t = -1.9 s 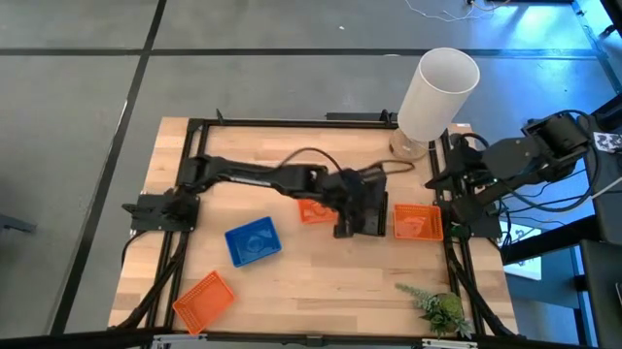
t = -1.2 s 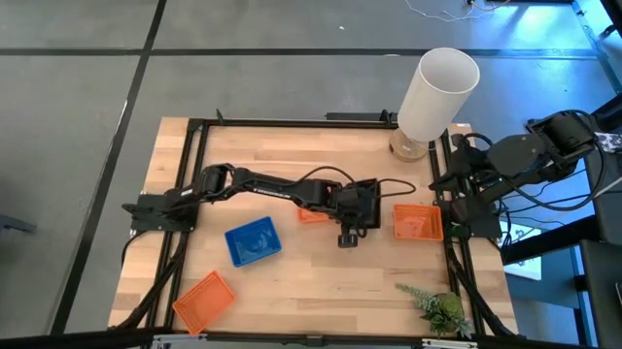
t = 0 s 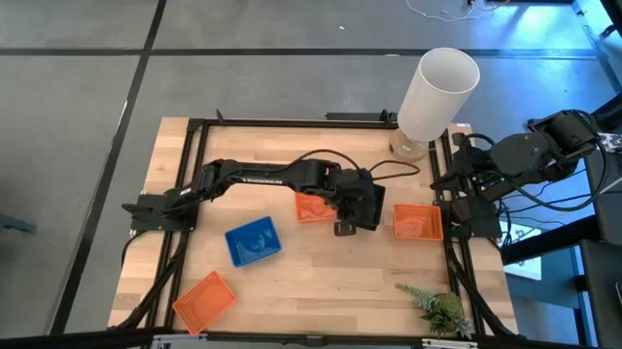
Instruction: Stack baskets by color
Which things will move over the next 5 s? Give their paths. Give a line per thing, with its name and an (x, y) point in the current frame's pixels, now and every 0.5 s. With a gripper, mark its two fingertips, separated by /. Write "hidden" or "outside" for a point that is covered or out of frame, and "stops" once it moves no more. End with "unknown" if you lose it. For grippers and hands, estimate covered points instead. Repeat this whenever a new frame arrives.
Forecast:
robot's left gripper: (358, 207)/(358, 212) (366, 220)/(366, 221) (364, 222)/(364, 222) (365, 220)/(365, 220) (365, 215)/(365, 215) (365, 218)/(365, 218) (324, 202)/(324, 202) (284, 255)/(284, 255) (234, 308)/(234, 308) (208, 313)/(211, 317) (228, 315)/(230, 319)
robot's right gripper: (431, 189)/(431, 189) (432, 188)/(432, 188) (432, 188)/(432, 188) (432, 189)/(432, 188) (432, 189)/(432, 188) (432, 189)/(432, 189) (432, 189)/(432, 189) (433, 193)/(433, 193) (437, 214)/(437, 214) (427, 219)/(427, 219) (426, 221)/(426, 221)

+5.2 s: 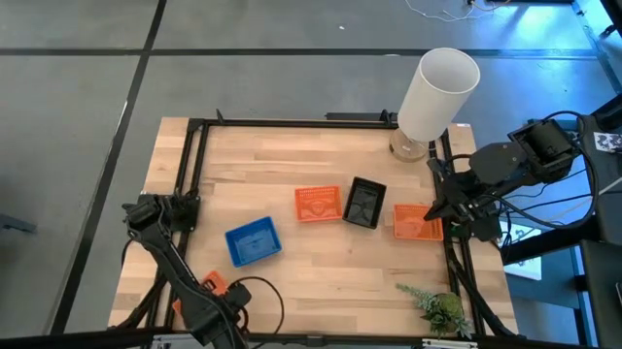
orange plastic basket: (203, 302) (204, 302) (208, 302) (219, 284) (258, 251) (296, 218) (317, 199) (312, 201) stops
robot's left gripper: (227, 312)/(230, 316) (226, 307)/(228, 311) (230, 309)/(231, 312) (242, 299)/(242, 299) (309, 219)/(309, 219) (339, 207)/(339, 207) (331, 213)/(331, 213) (326, 213)/(326, 213) (324, 212)/(324, 215) (322, 194)/(322, 198) (303, 175)/(304, 180)
robot's right gripper: (426, 221)/(426, 221) (426, 221)/(426, 221) (426, 221)/(426, 221) (423, 209)/(423, 209) (433, 198)/(433, 198) (438, 196)/(438, 196) (444, 194)/(444, 193) (446, 192)/(446, 192) (446, 193)/(446, 193) (437, 212)/(437, 212) (412, 243)/(412, 240)

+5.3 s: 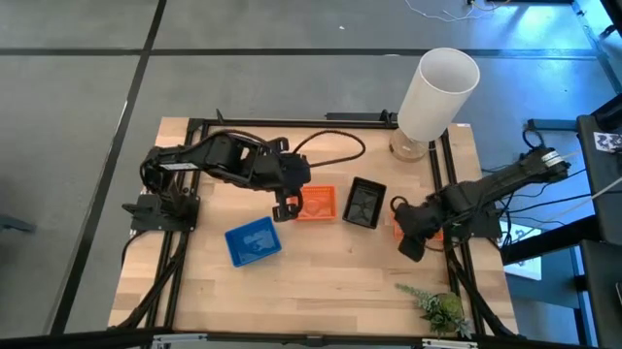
orange plastic basket: (418, 222) (418, 222) (403, 215) (378, 202) (354, 190) (334, 190) (323, 195) (320, 198) stops
robot's left gripper: (302, 179)/(303, 183) (303, 180)/(303, 184) (297, 181)/(298, 186) (290, 185)/(291, 190) (281, 180)/(281, 185) (268, 170)/(268, 175) (268, 168)/(268, 172) (268, 168)/(268, 172) (262, 180)/(262, 185) (241, 183)/(241, 183) (223, 188)/(223, 188)
robot's right gripper: (406, 246)/(409, 240) (405, 245)/(408, 237) (398, 245)/(398, 240) (401, 243)/(401, 243) (344, 213)/(344, 213) (296, 204)/(296, 204) (304, 211)/(304, 211) (303, 213)/(303, 208) (326, 204)/(326, 196) (358, 211)/(358, 209) (404, 194)/(404, 193)

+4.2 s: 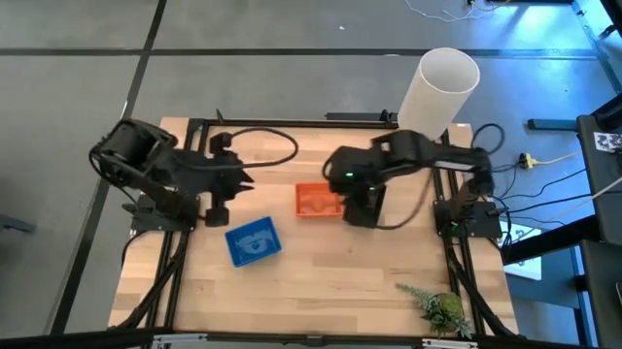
robot's left gripper: (255, 182)/(255, 187) (228, 183)/(228, 183) (222, 188)/(222, 188) (225, 188)/(225, 188) (218, 183)/(218, 183) (218, 181)/(218, 181) (236, 202)/(236, 202) (240, 208)/(240, 208) stops
robot's right gripper: (340, 205)/(339, 196) (371, 212)/(371, 212) (418, 187)/(418, 187) (429, 182)/(429, 182) (445, 186)/(445, 186) (444, 191)/(444, 191) (415, 220)/(415, 220) (400, 231)/(400, 231) stops

